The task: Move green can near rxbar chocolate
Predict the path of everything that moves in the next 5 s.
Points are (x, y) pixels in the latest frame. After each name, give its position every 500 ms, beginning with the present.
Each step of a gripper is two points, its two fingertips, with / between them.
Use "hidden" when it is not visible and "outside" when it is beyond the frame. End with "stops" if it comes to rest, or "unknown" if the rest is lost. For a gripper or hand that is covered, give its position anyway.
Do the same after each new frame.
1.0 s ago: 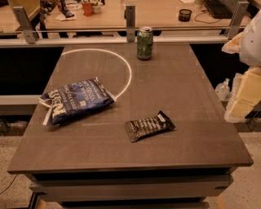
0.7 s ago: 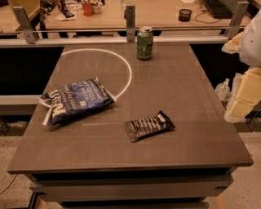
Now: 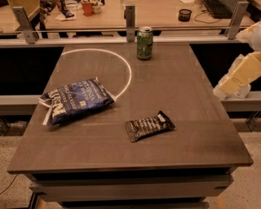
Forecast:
robot gripper: (218, 95)/(222, 84) (210, 79)/(215, 72) (202, 66)/(206, 61) (193, 54)/(198, 49) (184, 45)/(190, 41) (179, 46)/(185, 42) (170, 49)/(176, 45) (159, 50)/(166, 45) (148, 51)/(156, 46) (142, 51)/(149, 45) (139, 50)/(145, 43)

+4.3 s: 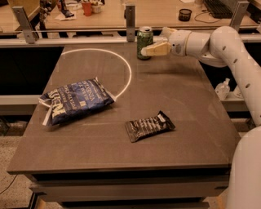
green soda can: (145, 43) (145, 43) (145, 43) (145, 42) (148, 39) (161, 36) (174, 32) (186, 40) (197, 56) (193, 63) (189, 70)
robot gripper: (143, 52)/(150, 46) (140, 50)/(146, 44) (137, 49)/(142, 42) (136, 46)/(141, 39) (139, 42)/(144, 36) (152, 39)/(156, 32) (164, 36)/(168, 28) (175, 43)/(180, 35) (186, 60)/(190, 50) (182, 67)/(186, 56) (178, 75)/(182, 64)

